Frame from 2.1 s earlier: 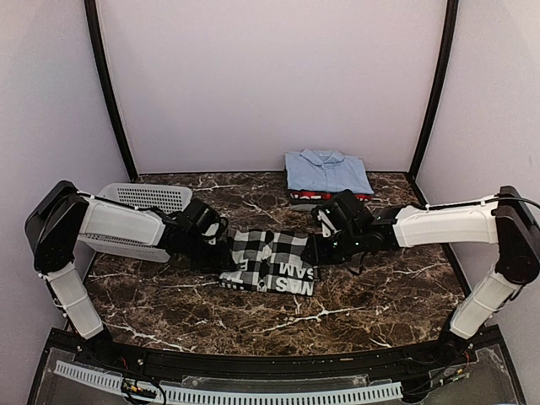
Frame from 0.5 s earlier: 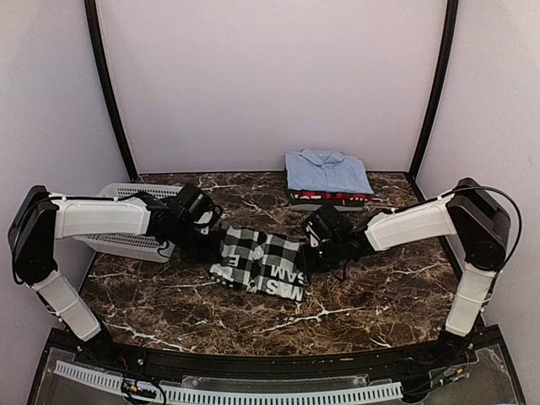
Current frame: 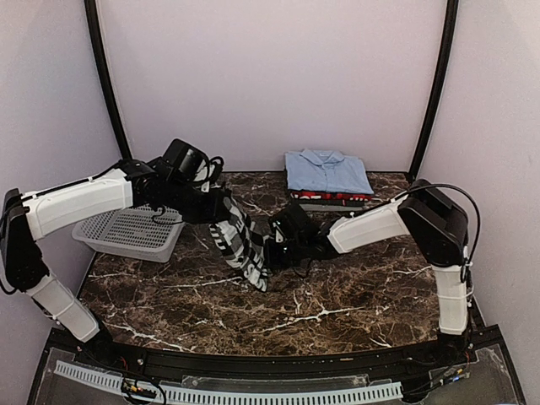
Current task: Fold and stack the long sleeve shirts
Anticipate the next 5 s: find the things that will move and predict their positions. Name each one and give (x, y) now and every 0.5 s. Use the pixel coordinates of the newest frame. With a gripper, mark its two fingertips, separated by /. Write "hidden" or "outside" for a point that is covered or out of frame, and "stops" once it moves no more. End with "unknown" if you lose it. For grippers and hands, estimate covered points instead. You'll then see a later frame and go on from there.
black and white plaid shirt: (242, 240) (235, 230) (236, 232) (261, 252) (277, 260) (280, 261) (280, 261) (278, 262) (278, 273) stops
robot's left gripper: (229, 217)/(230, 217) (252, 211)/(252, 211) (253, 211)/(254, 211) (284, 235)/(284, 235) (308, 243)/(326, 244) (230, 249)/(249, 246) (233, 261)/(250, 258) (248, 263)/(248, 263) (224, 277)/(236, 274) (249, 240)/(257, 238) (262, 269)/(266, 268)
robot's right gripper: (259, 260)/(263, 260) (220, 247)/(224, 250) (240, 251)/(245, 254) (298, 227)/(307, 231) (335, 235)/(354, 241) (318, 249)/(338, 252) (310, 262)/(327, 263) (310, 260)/(310, 260) (314, 270)/(325, 271) (299, 231)/(308, 231) (296, 259)/(303, 259)

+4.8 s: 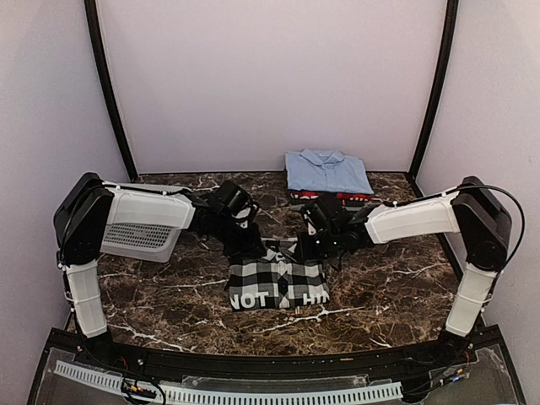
black and white plaid shirt: (278, 275) (275, 278) (244, 271) stops
light blue shirt: (327, 172) (327, 172) (327, 172) (327, 172) (327, 172) (327, 172) (327, 172) (327, 172) (330, 176) (345, 191) (370, 209)
red and black shirt: (327, 183) (327, 183) (327, 183) (327, 183) (327, 183) (327, 183) (327, 183) (327, 183) (330, 187) (345, 202) (369, 221)
gray shirt: (327, 192) (327, 192) (327, 192) (327, 192) (327, 192) (327, 192) (327, 192) (327, 192) (329, 195) (343, 210) (366, 229)
robot's left gripper: (262, 255)/(266, 254) (257, 268)/(260, 268) (231, 260)/(234, 259) (227, 233)/(245, 229) (225, 212)/(244, 207) (218, 209)/(237, 204) (215, 209)/(234, 204) (215, 209)/(234, 204) (215, 209)/(234, 204) (220, 212)/(239, 206) (223, 215)/(241, 208)
robot's right gripper: (295, 251)/(302, 251) (289, 260)/(296, 260) (266, 255)/(273, 256) (297, 204)/(308, 207) (357, 209)/(364, 216) (361, 211)/(365, 217) (359, 207)/(361, 211) (359, 206)/(361, 209) (363, 211)/(363, 211) (379, 232)/(379, 232) (413, 243)/(413, 243)

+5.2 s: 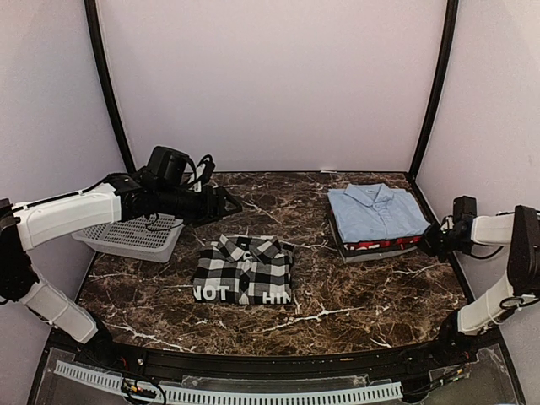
black and white plaid shirt: (244, 271) (244, 271) (244, 271) (244, 271) (244, 271) (244, 271) (245, 270) (253, 258) (272, 238) (326, 215) (378, 194)
robot's left gripper: (224, 215)/(242, 209) (217, 221)/(237, 215) (214, 239)/(234, 235) (191, 265)/(212, 263) (193, 271)/(212, 270) (194, 276)/(213, 275) (210, 277)/(213, 277) (221, 267)/(221, 267) (244, 233)/(244, 233) (307, 198)/(307, 198) (363, 201)/(363, 201)
robot's right gripper: (418, 245)/(418, 246) (416, 231)/(427, 244) (399, 239)/(411, 250) (320, 246)/(336, 250) (274, 261)/(291, 262) (275, 267)/(292, 267) (278, 268)/(279, 268) (277, 254)/(277, 254) (291, 224)/(291, 224) (348, 178)/(348, 178) (391, 178)/(391, 178)

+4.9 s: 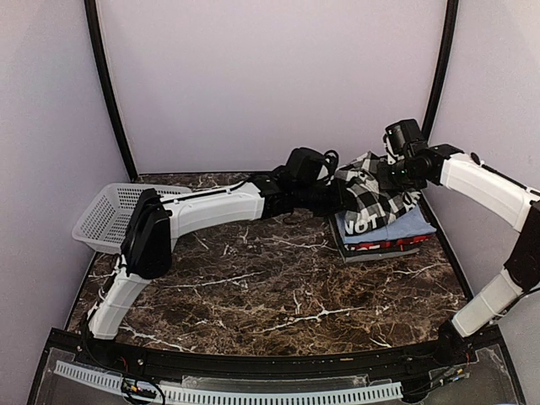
black and white plaid shirt: (375, 194) (387, 202) (387, 206) (385, 209) (383, 211) (381, 213) (381, 213) (381, 213) (381, 213) (383, 212) (389, 204)
gray shirt: (373, 233) (373, 233) (373, 233) (373, 233) (373, 233) (373, 233) (373, 233) (373, 233) (373, 233) (375, 231) (381, 226)
robot's left gripper: (357, 201)/(358, 201) (370, 204)/(371, 204) (363, 205)/(363, 205) (352, 211)/(353, 210) (349, 214)/(352, 212) (341, 213)/(345, 210) (331, 198)/(339, 194) (309, 198)/(319, 194) (285, 196)/(296, 193) (271, 200)/(282, 197) (266, 201)/(276, 198)
robot's right gripper: (387, 178)/(387, 178) (407, 189)/(407, 189) (411, 194)/(411, 194) (412, 195)/(426, 196) (407, 191)/(417, 193) (414, 214)/(424, 218) (381, 202)/(394, 204) (372, 209)/(388, 211) (346, 272)/(366, 272) (336, 273)/(361, 277) (325, 258)/(352, 270)

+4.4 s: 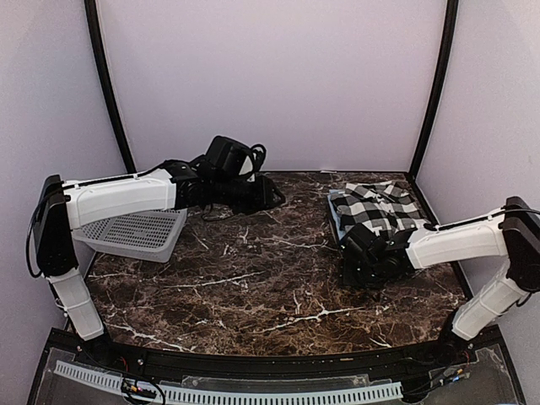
black and white plaid shirt: (381, 213) (387, 206) (393, 199) (399, 192) stops
light blue shirt: (377, 219) (384, 213) (390, 207) (397, 200) stops
red and black shirt: (375, 228) (382, 222) (389, 215) (396, 209) stops
gray shirt: (373, 233) (380, 227) (386, 221) (393, 216) stops
robot's left gripper: (274, 202)/(285, 199) (267, 201)/(277, 198) (264, 199)/(274, 196) (265, 199)/(275, 196) (264, 199)/(274, 196) (256, 195)/(267, 192) (226, 190)/(248, 185) (188, 178)/(219, 171) (176, 181)/(208, 174) stops
robot's right gripper: (339, 277)/(362, 279) (323, 260)/(352, 271) (336, 246)/(360, 260) (356, 226)/(377, 240) (358, 222)/(380, 237) (342, 226)/(369, 240) (329, 203)/(359, 212) (359, 163)/(389, 170) (360, 171)/(390, 175) stops

